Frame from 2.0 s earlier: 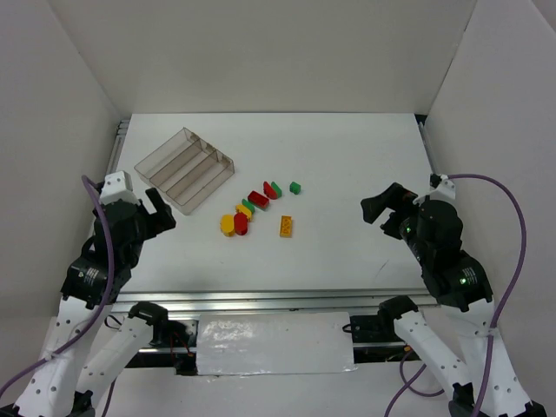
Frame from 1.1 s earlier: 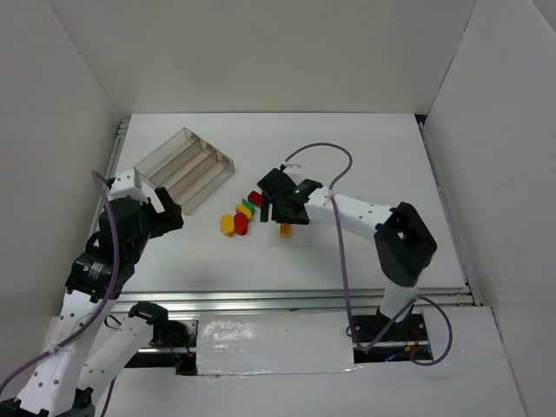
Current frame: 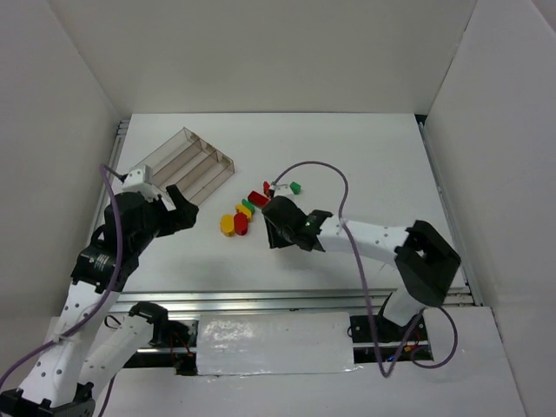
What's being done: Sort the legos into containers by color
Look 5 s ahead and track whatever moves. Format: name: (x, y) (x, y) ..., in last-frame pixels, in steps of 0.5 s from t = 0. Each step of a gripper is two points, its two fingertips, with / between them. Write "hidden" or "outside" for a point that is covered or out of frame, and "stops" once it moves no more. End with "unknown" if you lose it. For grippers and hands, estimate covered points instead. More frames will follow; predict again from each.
yellow rectangular brick: hidden (252, 245) (250, 242) (235, 219) (178, 164) hidden hidden (168, 157) stops
robot's left gripper: (169, 213)/(197, 206) (225, 233)/(242, 226) (246, 240)/(251, 239) (231, 212)/(238, 209) (163, 153)/(171, 148) (154, 151)/(161, 146) (148, 160)/(167, 145) (170, 147)/(197, 132) (217, 223)/(246, 223) (220, 227)/(248, 228) (217, 224)/(244, 222)
robot's right gripper: (270, 240)/(281, 237) (253, 256)/(260, 248) (248, 253)/(256, 244) (250, 249)/(273, 229) (273, 243)/(297, 228) (291, 253)/(314, 237) (288, 259)/(312, 243) (284, 258)/(309, 245) (285, 255)/(310, 245) (282, 258)/(307, 248) (279, 261)/(304, 251)

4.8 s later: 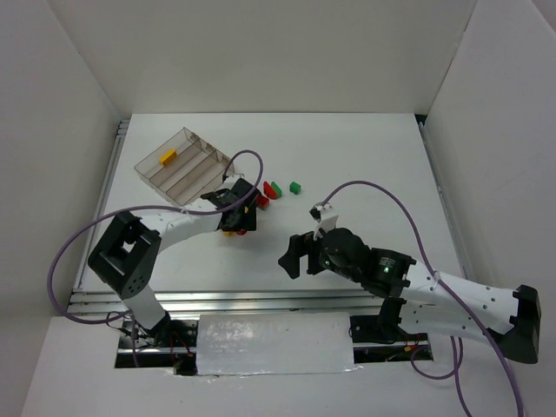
yellow oval brick: (228, 225) (227, 221) hidden hidden hidden (264, 239) (264, 238) (265, 238) (272, 244) (275, 255) (242, 209)
red oval brick: (241, 224) (240, 219) (245, 223) (251, 228) (262, 236) (277, 245) (277, 244) (278, 245) (285, 252) (291, 261) (294, 263)
robot's left gripper: (218, 225)/(245, 225) (218, 221)/(245, 218) (219, 222)/(244, 219) (216, 235)/(243, 233) (243, 235)/(268, 245) (260, 237)/(280, 253) (258, 237)/(279, 254) (253, 228)/(277, 243) (256, 225)/(277, 240) (277, 253)/(280, 260) (238, 190)/(247, 192)
robot's right gripper: (279, 260)/(305, 250) (278, 262)/(304, 251) (276, 263)/(302, 252) (280, 251)/(307, 245) (287, 220)/(309, 228) (269, 233)/(284, 240) (268, 244)/(275, 246) (272, 238)/(276, 237) (282, 255)/(284, 248) (288, 266)/(287, 257) (291, 264)/(291, 255)

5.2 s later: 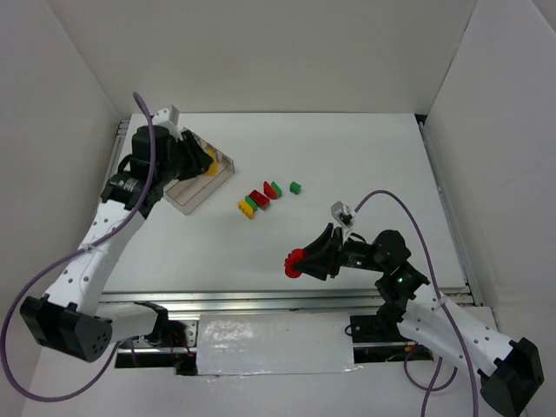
yellow oval brick: (209, 162) hidden hidden hidden (155, 165) (155, 165) (155, 165) (155, 165) hidden hidden hidden
red oval brick: (295, 263) (296, 262) (296, 263) (292, 254) (283, 235) (272, 235) (265, 235) (266, 227) (221, 162) hidden hidden
robot's left gripper: (198, 161)/(210, 158) (139, 137)/(150, 131) (147, 142)/(158, 137) (144, 151)/(167, 140) (155, 133)/(181, 117) (230, 218)/(242, 221) (261, 237)/(264, 250) (268, 239)/(270, 245) (216, 172)/(227, 171) (176, 145)/(188, 146) (179, 153)/(190, 155)
robot's right gripper: (291, 264)/(292, 255) (292, 263)/(294, 255) (292, 264)/(294, 257) (292, 265)/(294, 258) (274, 223)/(280, 220) (260, 230)/(260, 226) (262, 235)/(261, 229) (261, 237)/(260, 224) (287, 202)/(303, 208) (290, 215)/(306, 220) (287, 225)/(303, 229)

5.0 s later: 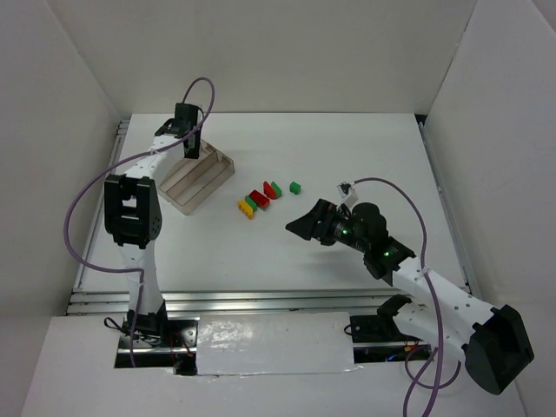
red rectangular brick: (260, 199) (260, 199) (260, 199) (260, 199) (260, 199) (258, 199) (258, 199) (259, 200) (272, 190) (286, 211) (289, 219)
robot's left gripper: (179, 153)/(190, 155) (172, 155)/(199, 158) (227, 159)/(256, 161) (244, 195)/(269, 202) (250, 187)/(274, 196) (249, 192)/(270, 201) (249, 193)/(269, 201) (252, 194)/(271, 201) (266, 176)/(284, 183) (287, 207)/(295, 208) (291, 212)/(293, 215)
robot's right gripper: (287, 225)/(303, 229) (287, 225)/(304, 230) (294, 225)/(315, 229) (300, 229)/(322, 232) (300, 232)/(322, 234) (300, 235)/(322, 237) (300, 235)/(322, 237) (300, 235)/(322, 237) (300, 235)/(319, 232) (301, 234)/(313, 216) (297, 224)/(306, 210)

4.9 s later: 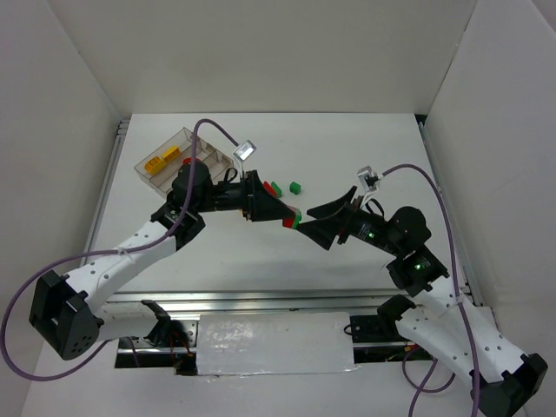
red rectangular brick: (289, 218) (290, 224) (290, 227) (287, 223) (281, 216) (224, 172) (185, 150) (179, 163) (182, 179) stops
flat green plate: (296, 219) (298, 226) (298, 229) (299, 234) (300, 242) (302, 236) (303, 233) (300, 234) (295, 236) (231, 191) hidden
robot's left gripper: (291, 211)/(294, 214) (294, 218)/(294, 222) (294, 219)/(295, 224) (295, 221)/(295, 229) (284, 210)/(288, 218) (192, 146)/(212, 136) (170, 155)/(187, 141) (169, 167)/(185, 153) (164, 160)/(185, 141) (141, 183)/(170, 167) (143, 210)/(173, 198)
robot's right gripper: (297, 223)/(307, 210) (294, 231)/(296, 216) (296, 230)/(296, 219) (298, 237)/(298, 222) (300, 247)/(299, 229) (299, 230)/(308, 222) (302, 228)/(313, 223) (298, 231)/(310, 227) (294, 232)/(306, 229) (229, 188)/(247, 185) (205, 183)/(222, 174)

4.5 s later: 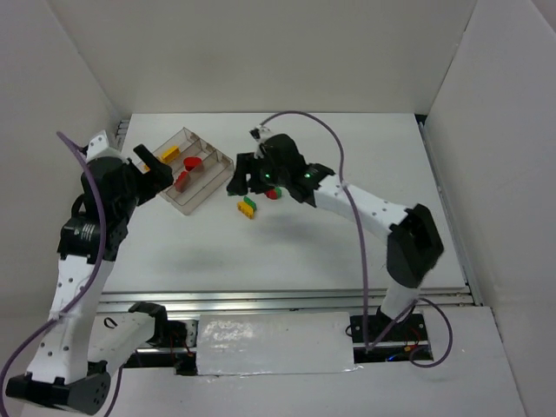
flat green plate: (231, 191) hidden hidden hidden (208, 181) (208, 181) hidden hidden hidden hidden hidden
narrow green brick: (250, 203) (250, 203) (250, 203) (250, 203) (250, 203) (250, 203) (250, 203) (250, 203) (250, 203) (250, 206) (261, 207)
robot's left gripper: (141, 183)/(170, 167) (143, 210)/(173, 198) (145, 213)/(174, 202) (147, 213)/(177, 203) (148, 213)/(178, 204) (155, 213)/(184, 204) (211, 206)/(237, 194) (233, 203)/(256, 189) (237, 213)/(253, 202) (238, 210)/(251, 203) (249, 207)/(262, 198)
robot's right gripper: (228, 188)/(246, 185) (205, 183)/(222, 174) (194, 178)/(210, 168) (187, 167)/(202, 160) (188, 162)/(209, 155) (220, 162)/(246, 158) (285, 200)/(312, 201) (304, 213)/(331, 214) (302, 219)/(328, 218) (293, 226)/(316, 227) (267, 226)/(283, 225)

